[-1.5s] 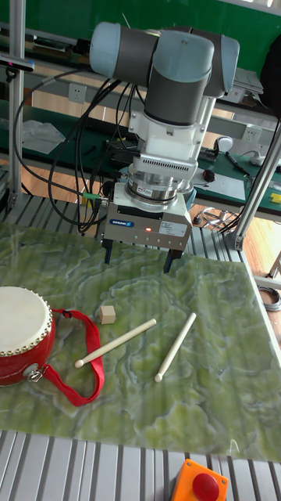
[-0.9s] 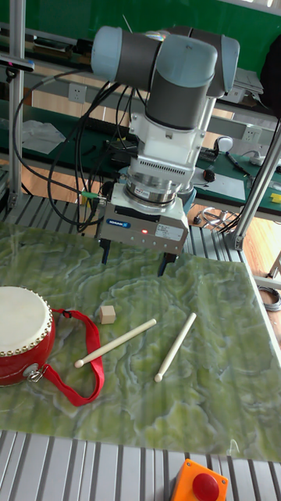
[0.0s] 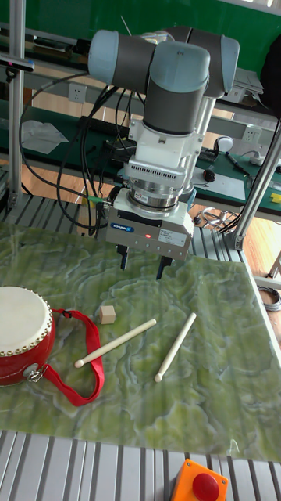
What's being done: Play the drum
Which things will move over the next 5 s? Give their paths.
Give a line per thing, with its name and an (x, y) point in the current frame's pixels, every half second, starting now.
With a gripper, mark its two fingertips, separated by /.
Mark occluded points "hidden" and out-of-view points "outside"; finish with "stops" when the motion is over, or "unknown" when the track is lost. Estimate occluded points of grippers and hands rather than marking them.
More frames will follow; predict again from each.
gripper: (123, 269)/(159, 278) (131, 277)/(156, 284) (139, 285)/(154, 289) (147, 294)/(152, 295) (146, 292)/(151, 294) (145, 293)/(150, 295) (144, 294)/(149, 296) (140, 294)/(146, 296) (136, 293)/(141, 295) (138, 288)/(144, 290) (132, 286)/(137, 285)

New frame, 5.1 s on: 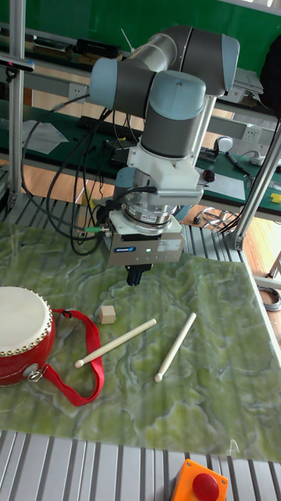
gripper: (130, 285)/(136, 284) (128, 286)/(132, 285) (125, 287)/(129, 285) (124, 285)/(127, 283) (130, 285)/(134, 284) (136, 285)/(141, 285) (142, 286)/(148, 286) (144, 287)/(149, 289) (141, 286)/(146, 288) (137, 280)/(143, 282) (137, 277)/(142, 280)

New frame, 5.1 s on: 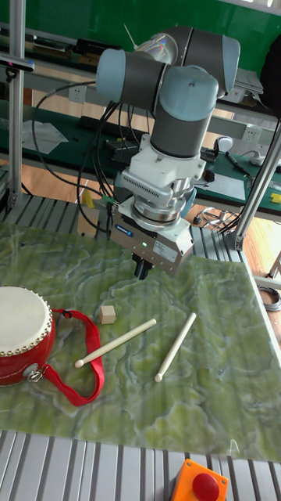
gripper: (137, 277)/(142, 279) (136, 284)/(142, 286) (136, 291)/(142, 293) (137, 300)/(143, 302) (129, 317)/(134, 319) (121, 332)/(126, 335) (115, 341)/(121, 343) (115, 344)/(121, 346) (120, 334)/(125, 336) (129, 322)/(134, 325) (153, 317)/(158, 319)

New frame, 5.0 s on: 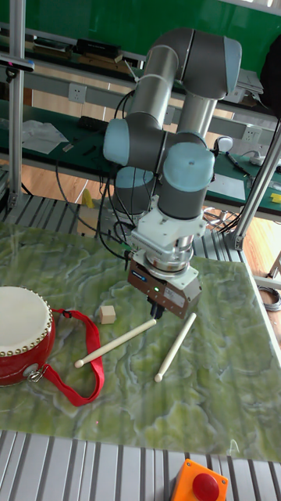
wooden drumstick: (116, 343) (116, 343) (116, 343) (116, 343) (116, 343) (116, 343) (116, 343) (115, 342) (112, 339) stops
gripper: (153, 317)/(158, 319) (147, 323)/(152, 326) (143, 329)/(148, 331) (143, 331)/(148, 333) (141, 331)/(147, 333) (139, 329)/(144, 331) (136, 328)/(142, 330) (136, 331)/(141, 334) (133, 332)/(139, 335) (132, 330)/(138, 333) (135, 324)/(141, 327)

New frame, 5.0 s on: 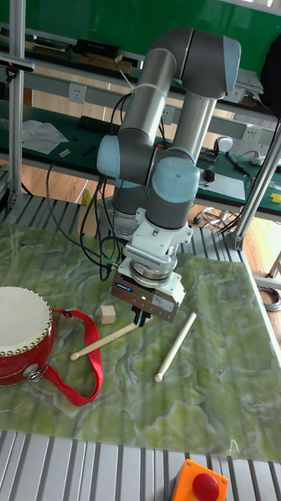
gripper: (135, 324)/(141, 327) (130, 321)/(141, 327) (128, 318)/(142, 326) (133, 317)/(143, 324) (136, 316)/(147, 323) (137, 315)/(149, 323) (137, 317)/(146, 324) (134, 321)/(143, 327) (131, 324)/(140, 331) (128, 324)/(138, 331) (126, 324)/(136, 331)

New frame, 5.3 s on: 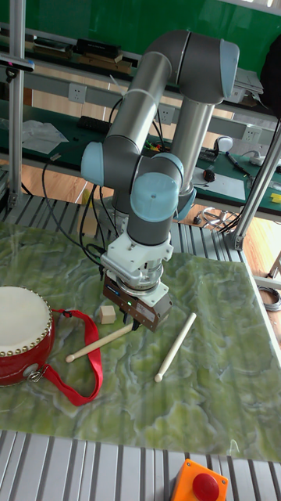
wooden drumstick: (107, 339) (108, 342) (110, 345) (110, 345) (110, 344) (113, 343) (114, 342) (115, 343) (118, 345) (119, 347) (119, 348)
gripper: (125, 323)/(134, 330) (124, 325)/(134, 333) (124, 328)/(133, 335) (125, 328)/(135, 335) (127, 327)/(136, 334) (130, 326)/(137, 332) (131, 326)/(138, 331) (132, 326)/(138, 332) (134, 328)/(141, 333) (135, 329)/(142, 335) (135, 330)/(142, 336)

